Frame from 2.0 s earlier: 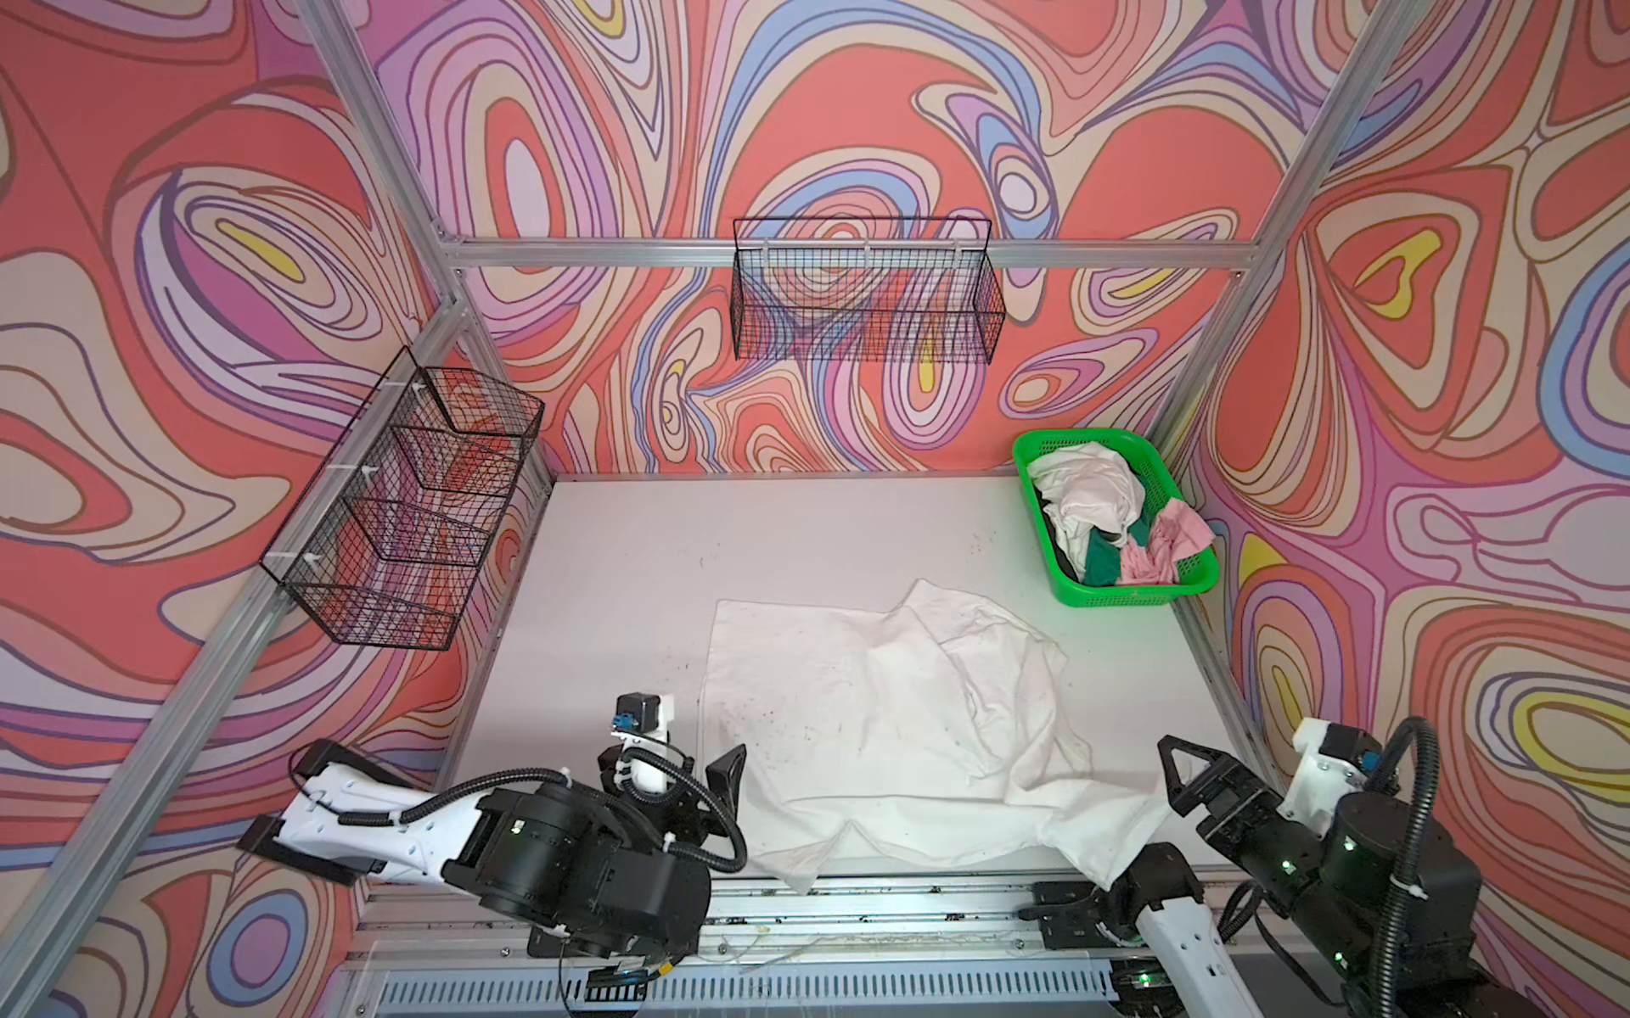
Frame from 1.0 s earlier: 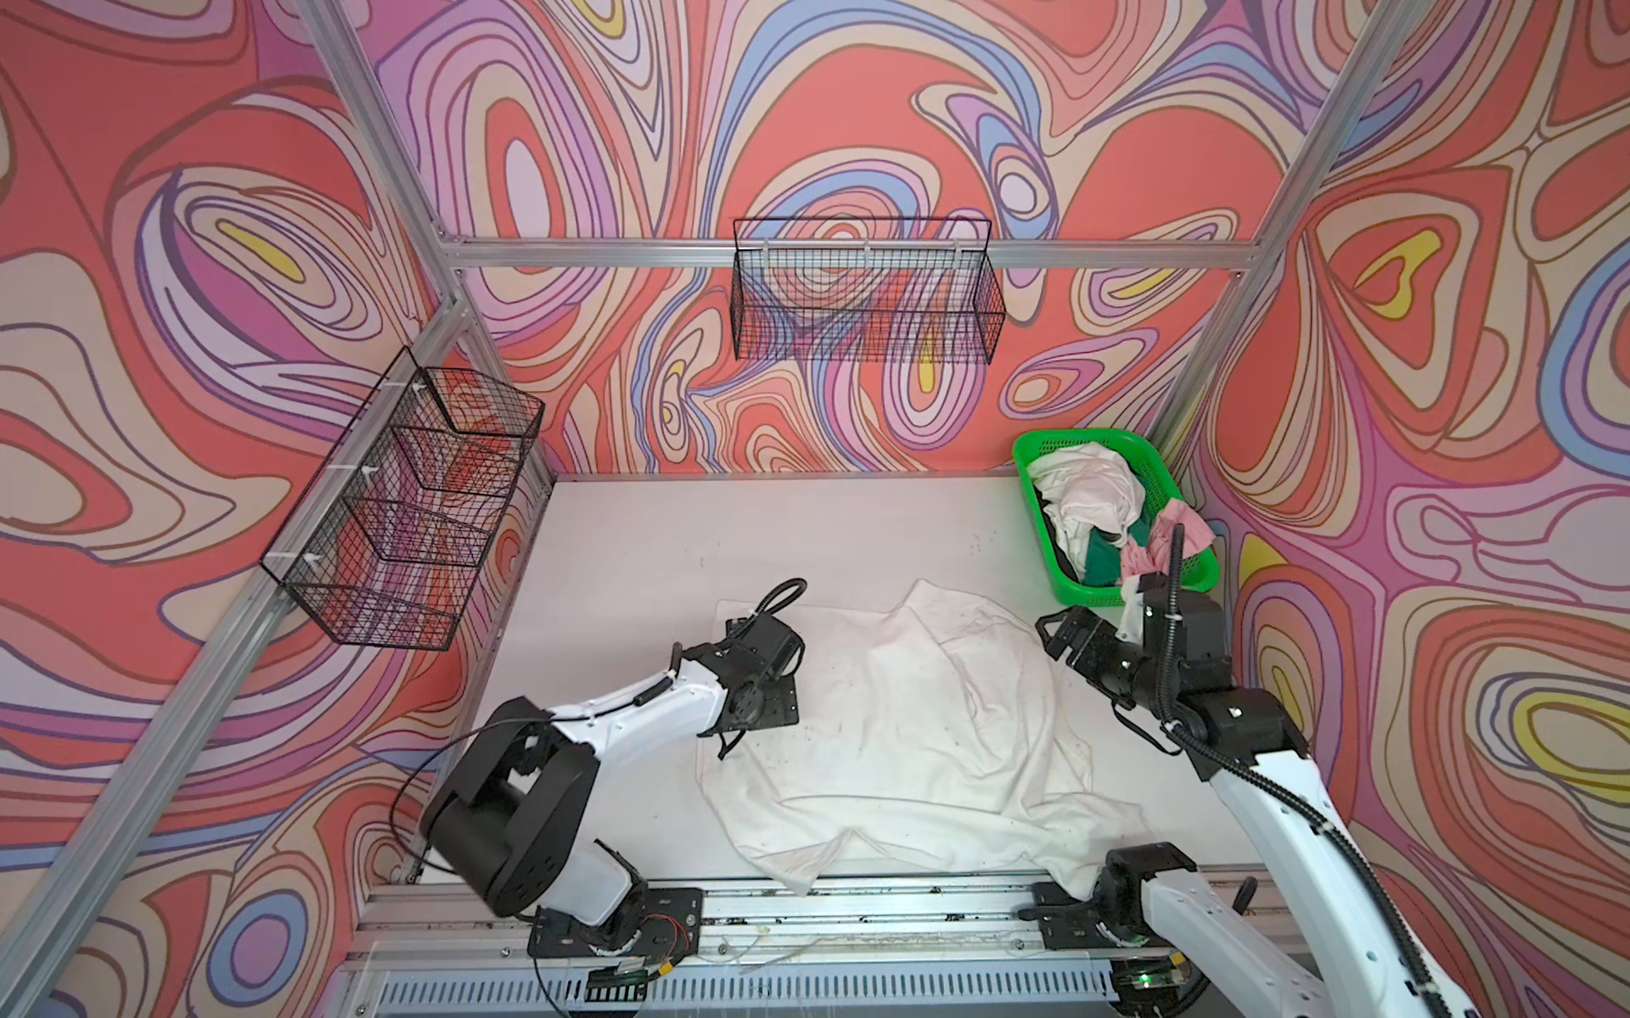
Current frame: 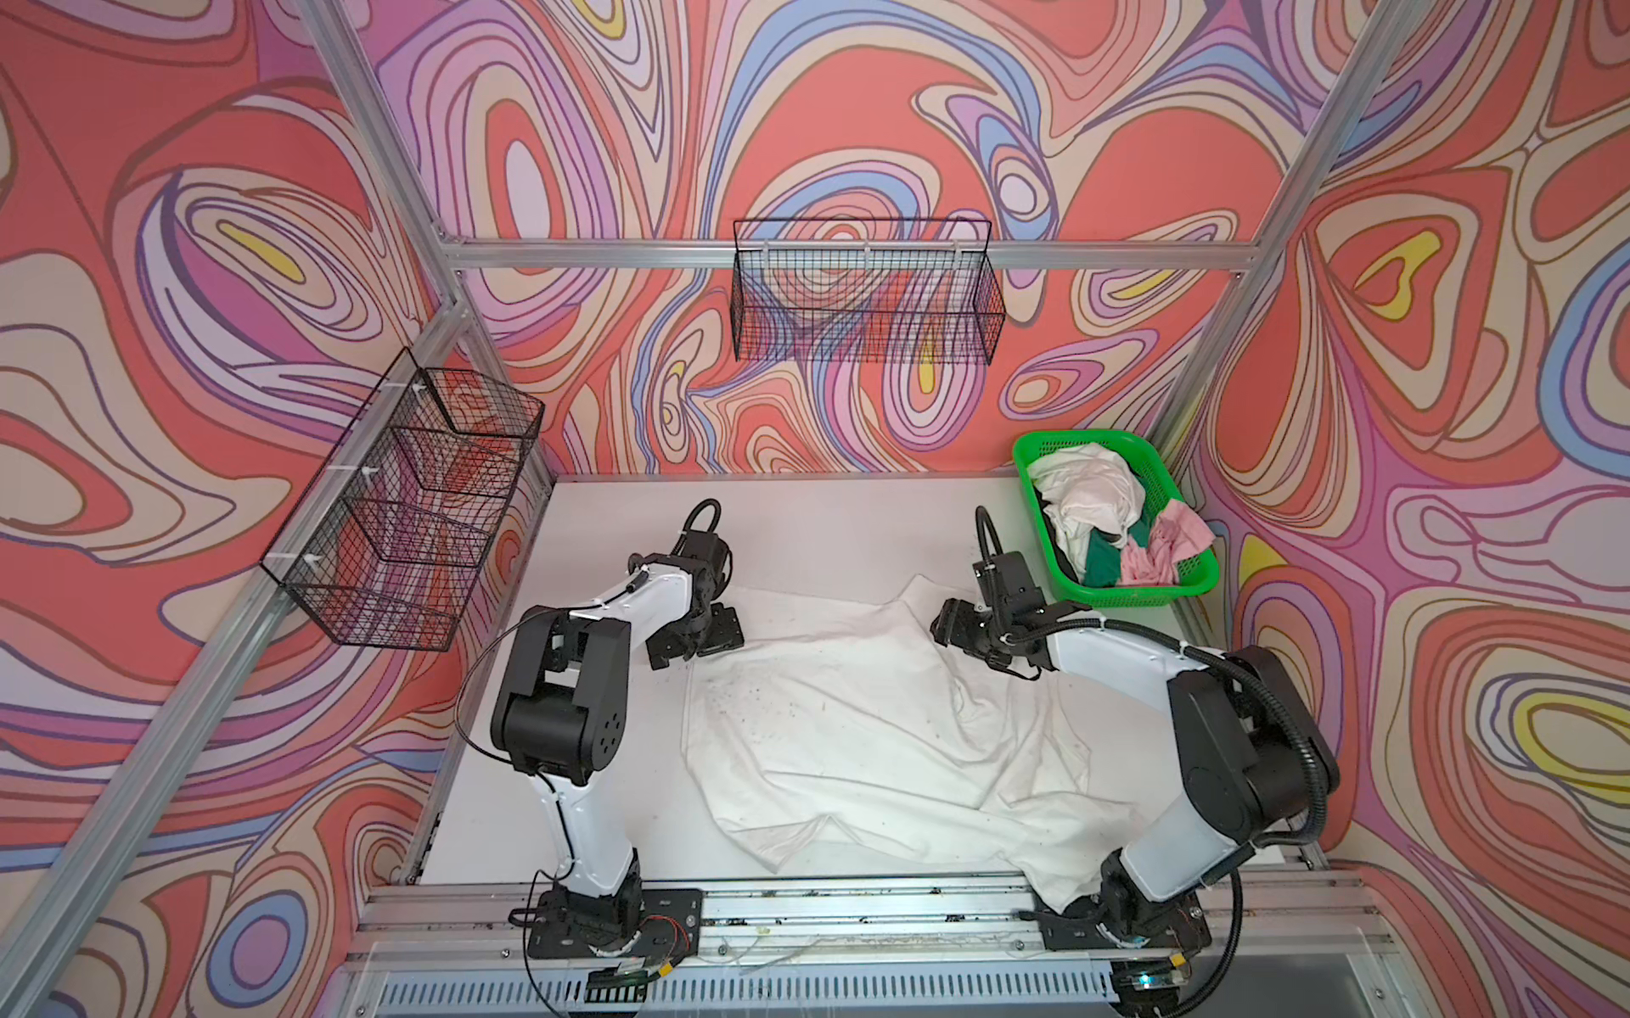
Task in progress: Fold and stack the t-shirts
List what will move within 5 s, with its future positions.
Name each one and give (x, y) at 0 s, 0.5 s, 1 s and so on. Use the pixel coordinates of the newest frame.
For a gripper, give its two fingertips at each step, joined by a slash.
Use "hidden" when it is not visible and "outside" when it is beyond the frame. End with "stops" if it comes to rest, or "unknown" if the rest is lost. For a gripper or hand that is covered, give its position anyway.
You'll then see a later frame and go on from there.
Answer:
white t-shirt: (891, 736) (894, 730) (896, 728) (896, 728) (894, 718) (891, 700) (891, 700) (888, 699) (877, 696) (845, 690) (841, 692)
robot's left gripper: (672, 661)/(727, 646) (675, 650)/(730, 636) (675, 643)/(730, 624) (721, 656)/(775, 639) (691, 651)/(742, 634) (668, 622)/(714, 607) (666, 603)/(718, 582) (716, 644)/(770, 626) (696, 637)/(753, 631) (683, 634)/(740, 637) (661, 639)/(720, 639)
robot's right gripper: (933, 626)/(969, 640) (930, 589)/(954, 600) (961, 572)/(986, 586) (930, 565)/(955, 578) (952, 557)/(975, 571) (955, 546)/(977, 561) (955, 511)/(991, 528) (951, 532)/(989, 545) (954, 520)/(994, 535) (932, 508)/(974, 524) (901, 509)/(934, 519)

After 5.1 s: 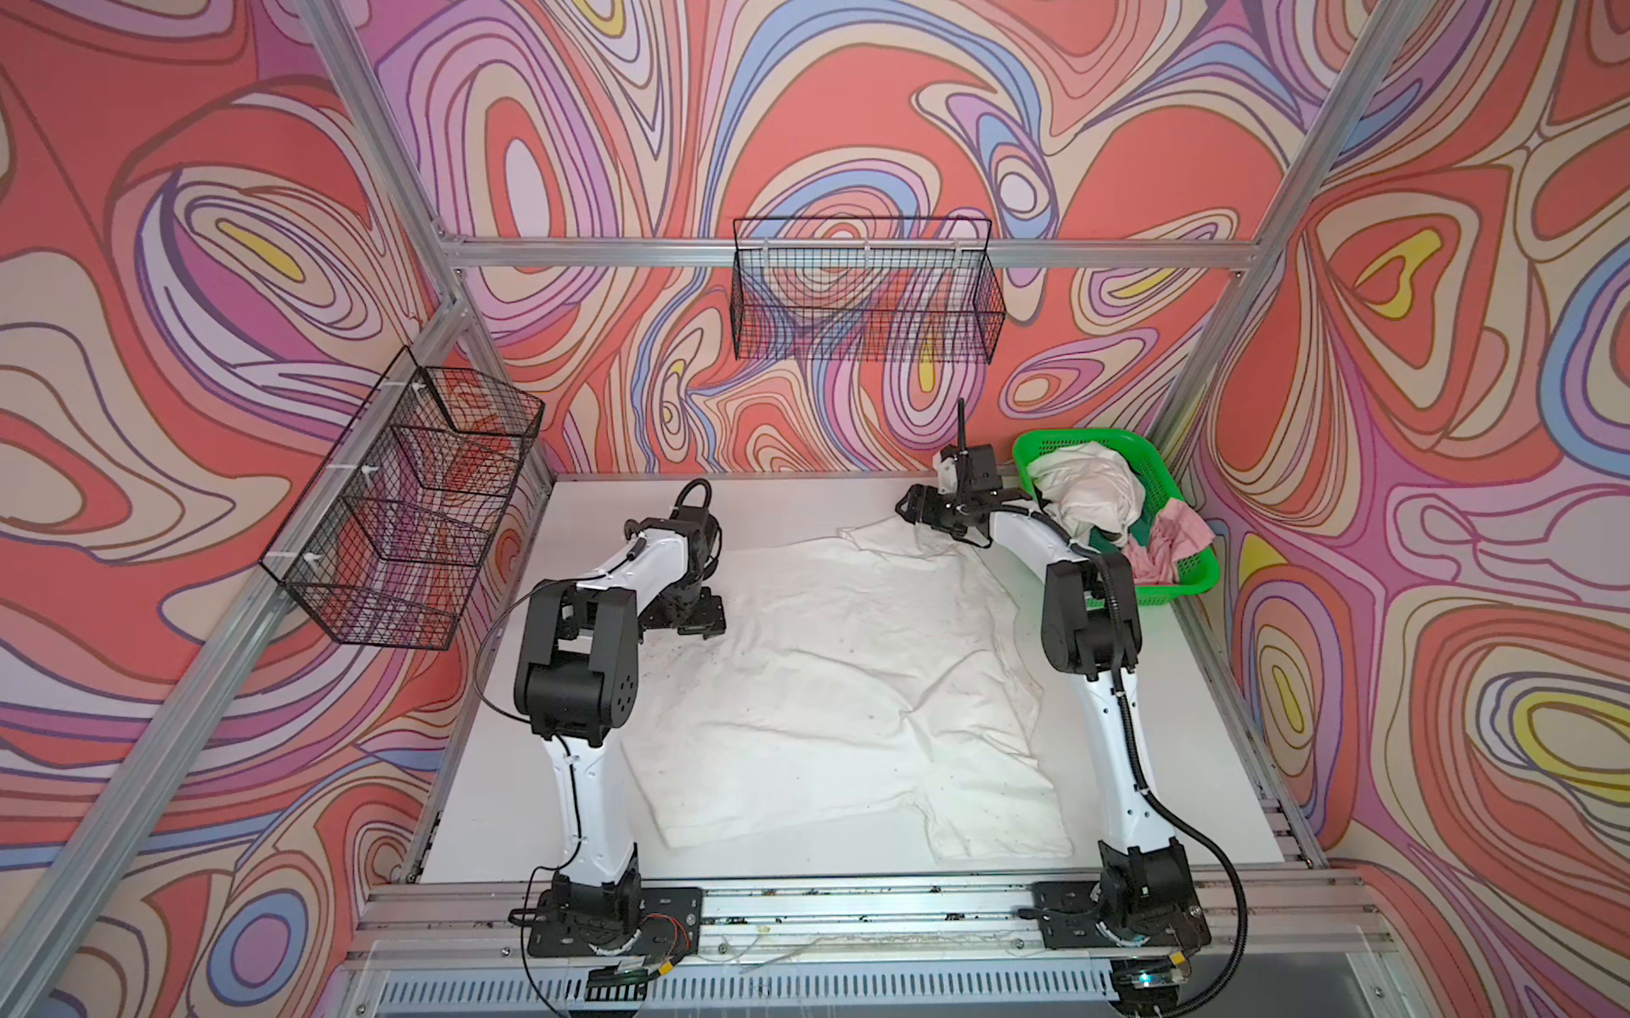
white t-shirt: (840, 692) (850, 687) (866, 677) (873, 660) stops
robot's right gripper: (898, 508)/(928, 517) (911, 514)/(911, 514) (966, 497)/(966, 497) (972, 495)/(972, 495) (931, 577)/(931, 577) (959, 544)/(980, 554) (914, 567)/(935, 571) (921, 582)/(932, 582) (924, 564)/(924, 564) stops

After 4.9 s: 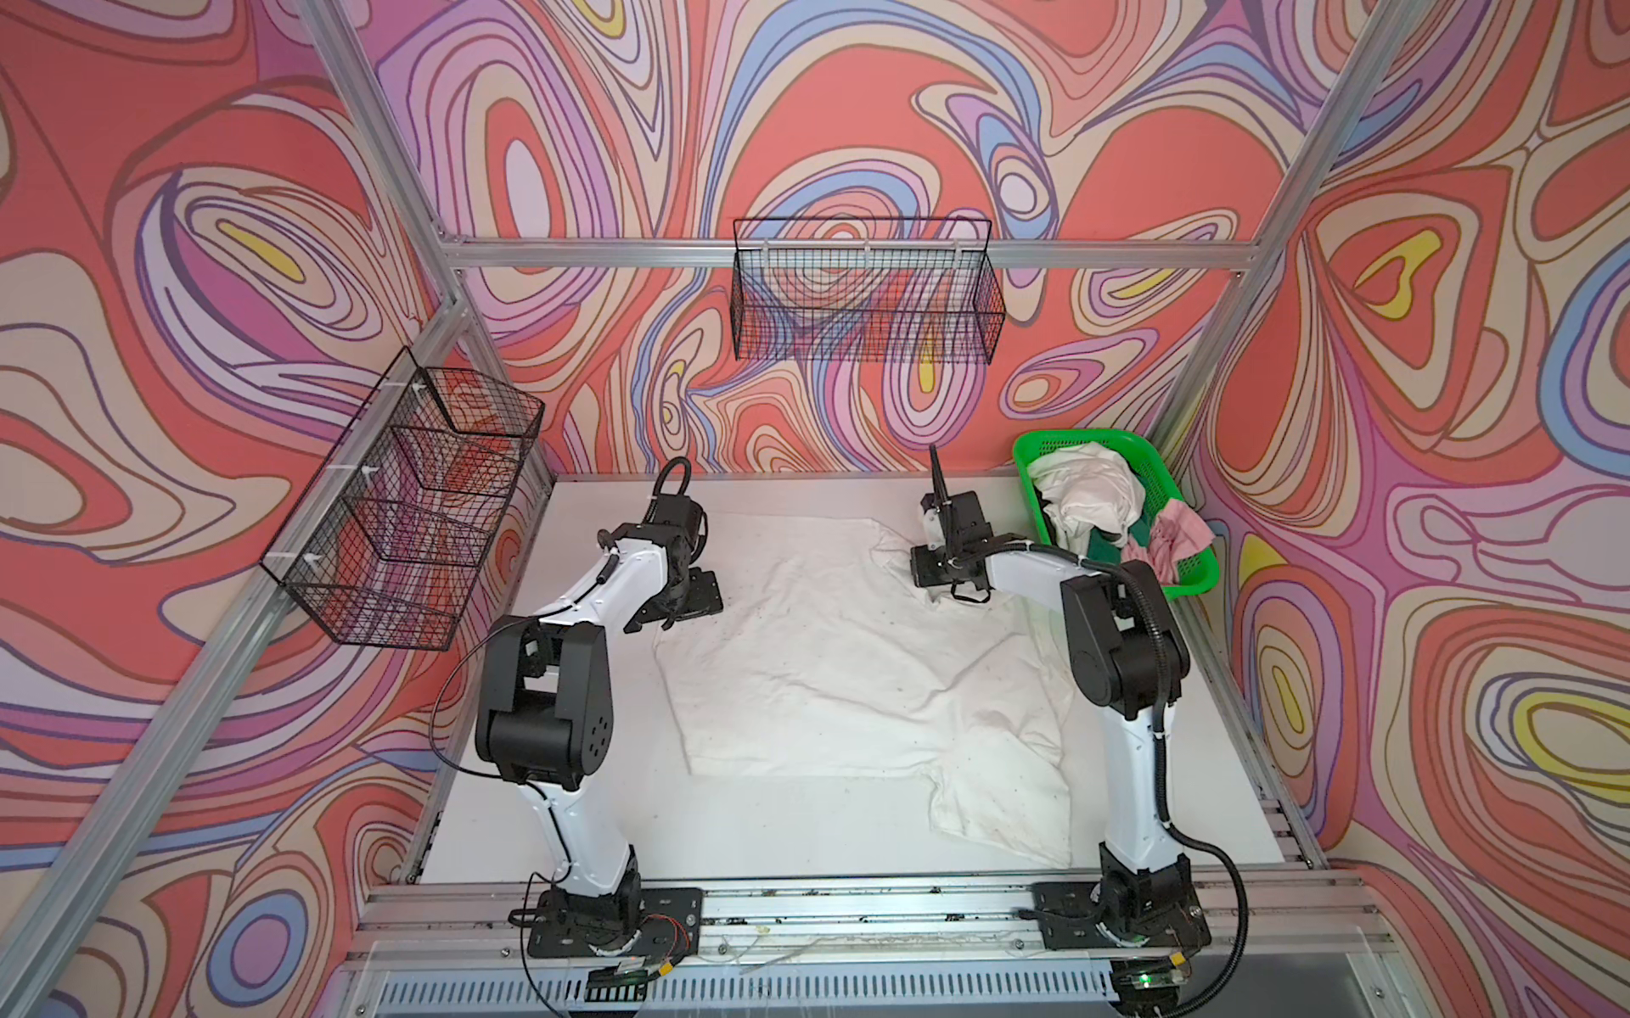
robot's left gripper: (644, 622)/(705, 608) (644, 622)/(704, 608) (644, 622)/(704, 608) (644, 622)/(704, 608) (644, 622)/(704, 608) (644, 622)/(704, 608) (626, 607)/(682, 582) (633, 582)/(681, 548) (648, 555)/(687, 518) (670, 527)/(703, 500) (676, 521)/(703, 503)
robot's right gripper: (916, 567)/(918, 567) (923, 546)/(923, 546) (910, 546)/(928, 545) (939, 569)/(957, 576) (937, 571)/(947, 574) (938, 577)/(939, 577) (946, 510)/(946, 510) (961, 459)/(961, 459) (953, 442)/(953, 442) (945, 460)/(945, 460) (950, 443)/(950, 443)

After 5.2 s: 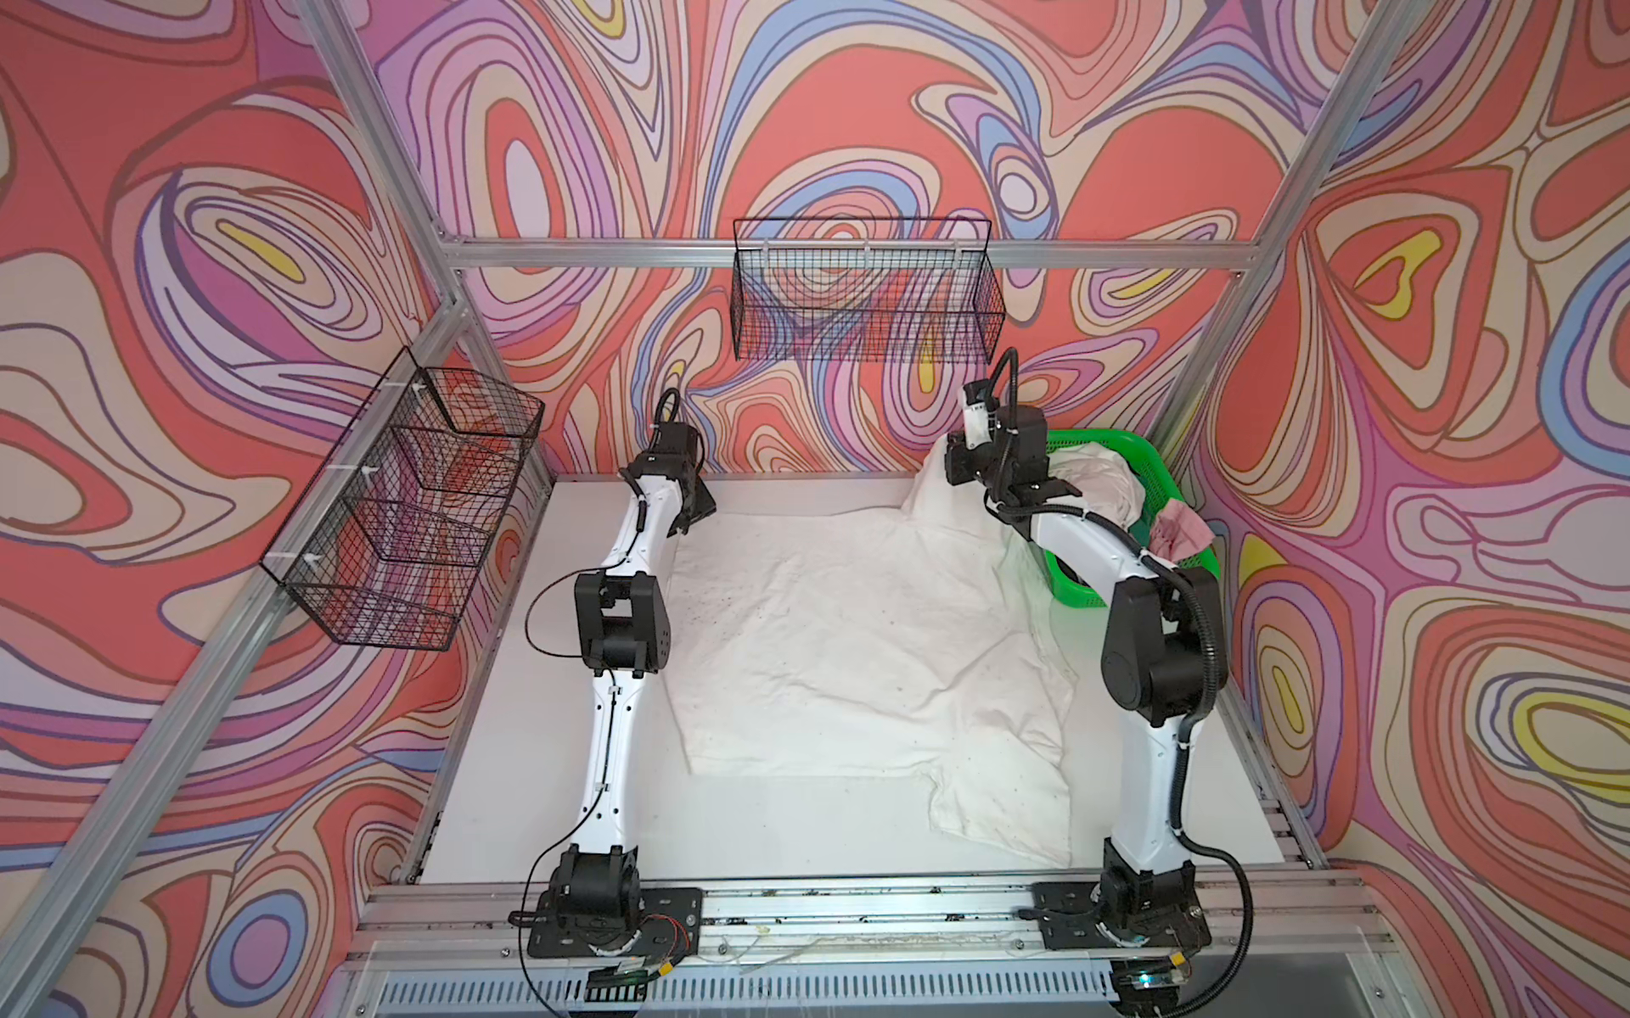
white t-shirt: (874, 652) (874, 652) (874, 652) (874, 652) (874, 650) (875, 649) (878, 657) (880, 674) (881, 687) stops
robot's left gripper: (677, 523)/(703, 509) (683, 529)/(705, 520) (682, 525)/(701, 518) (690, 524)/(691, 524) (682, 521)/(683, 521) (683, 533)/(684, 532) (679, 568)/(680, 567) (673, 586)/(674, 585) (661, 611)/(677, 600) (637, 647)/(665, 610) (619, 646)/(647, 594)
robot's right gripper: (949, 436)/(949, 436) (945, 446)/(945, 446) (943, 443)/(943, 443) (942, 443)/(942, 443) (955, 443)/(955, 443) (983, 455)/(983, 455) (1001, 494)/(1001, 494) (1012, 533)/(1012, 533) (1010, 576)/(1010, 576) (1009, 615)/(1009, 615) (1009, 657)/(1009, 657)

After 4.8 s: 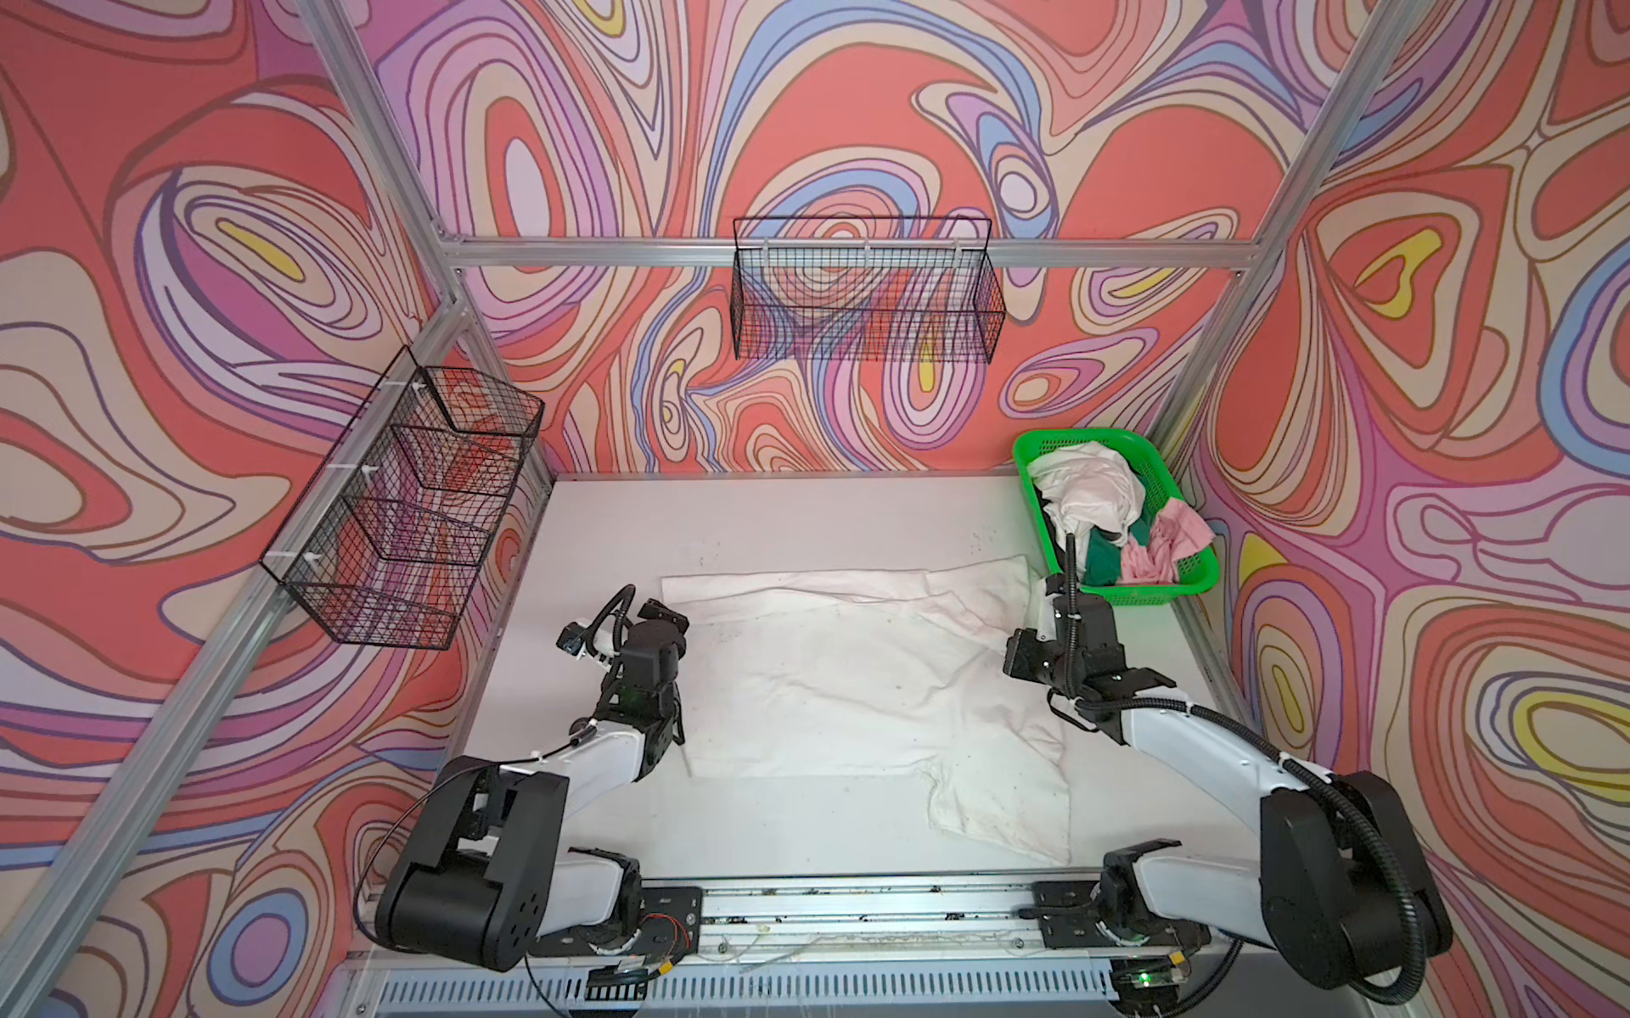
robot's left gripper: (628, 651)/(655, 602) (607, 619)/(639, 564) (560, 646)/(611, 593) (565, 665)/(629, 624) (567, 672)/(633, 634) (567, 672)/(633, 634) (565, 673)/(631, 634) (566, 658)/(631, 620) stops
robot's right gripper: (1008, 644)/(1008, 644) (1007, 676)/(1011, 677) (989, 611)/(1017, 620) (939, 602)/(961, 609) (943, 599)/(944, 599) (937, 625)/(937, 625) (931, 661)/(944, 661) (895, 586)/(915, 586) (768, 588)/(786, 579) (726, 628)/(741, 618) (734, 670)/(748, 659)

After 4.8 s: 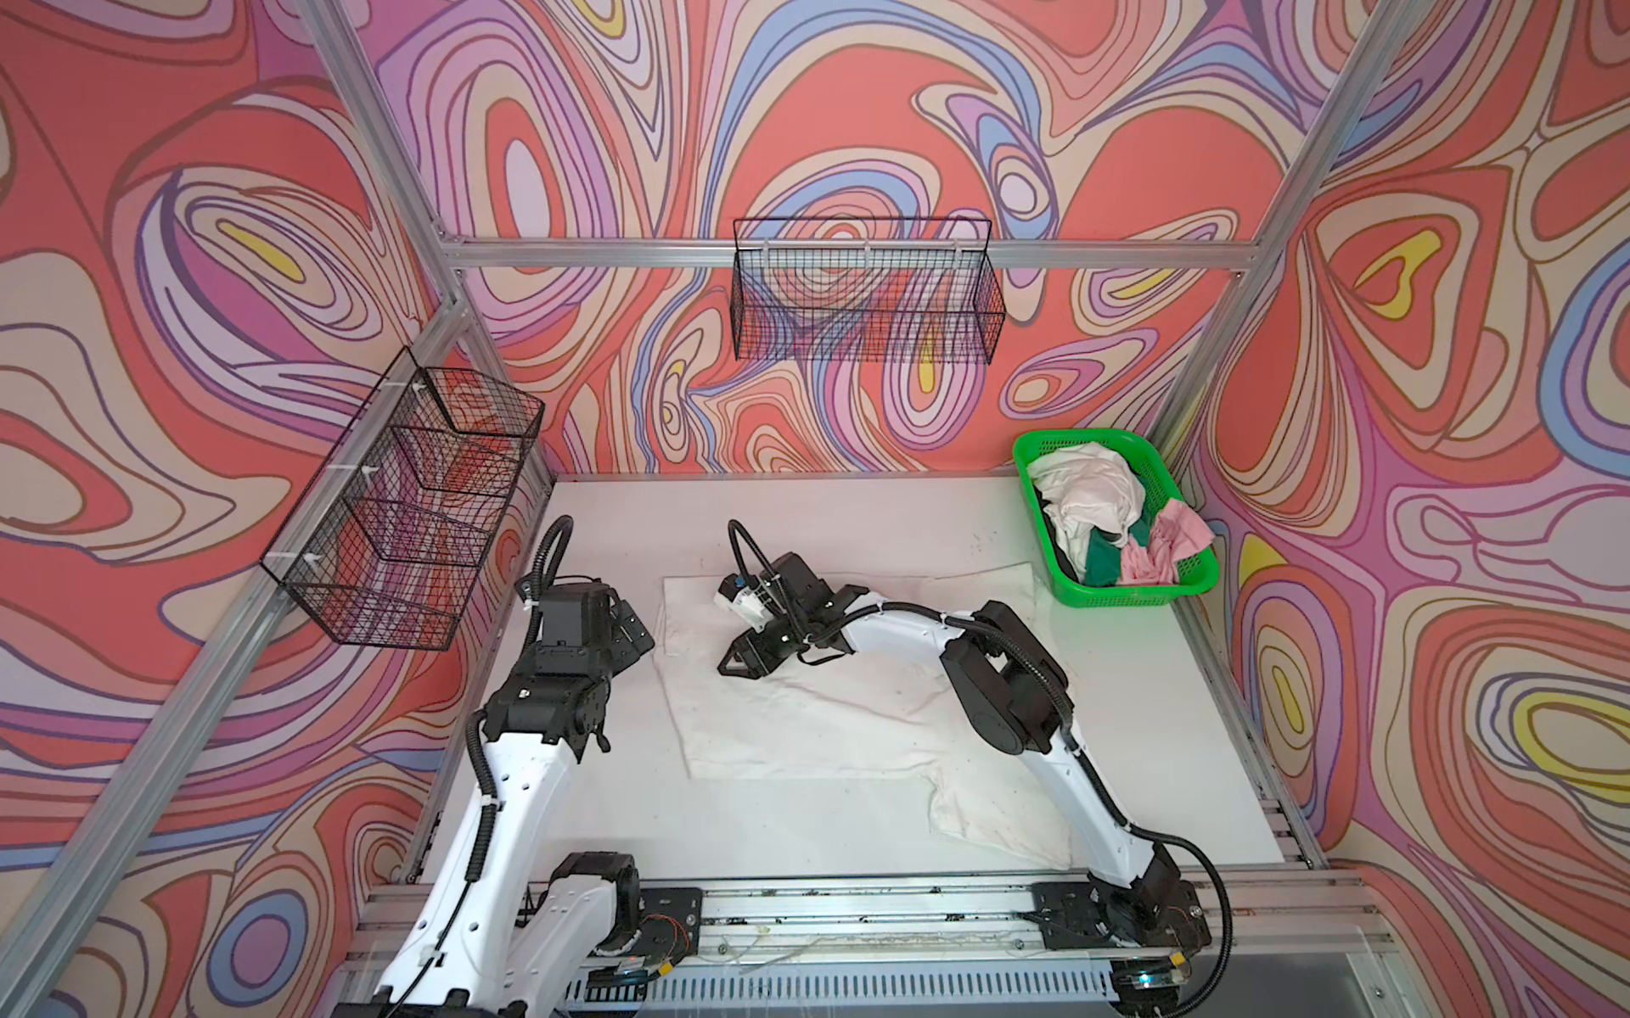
robot's left gripper: (560, 661)/(624, 620) (588, 664)/(647, 628) (653, 642)/(684, 623) (663, 653)/(684, 643) (666, 648)/(679, 642) (672, 645)/(673, 645) (667, 607)/(667, 607) (653, 563)/(653, 563) (651, 625)/(671, 614) (667, 645)/(681, 637) (676, 643)/(677, 643)
robot's right gripper: (721, 669)/(735, 658) (798, 561)/(819, 550) (895, 589)/(920, 586) (892, 589)/(917, 586) (891, 590)/(915, 587) (891, 591)/(915, 588) (891, 591)/(915, 588) (894, 593)/(918, 592) (893, 600)/(918, 599) stops

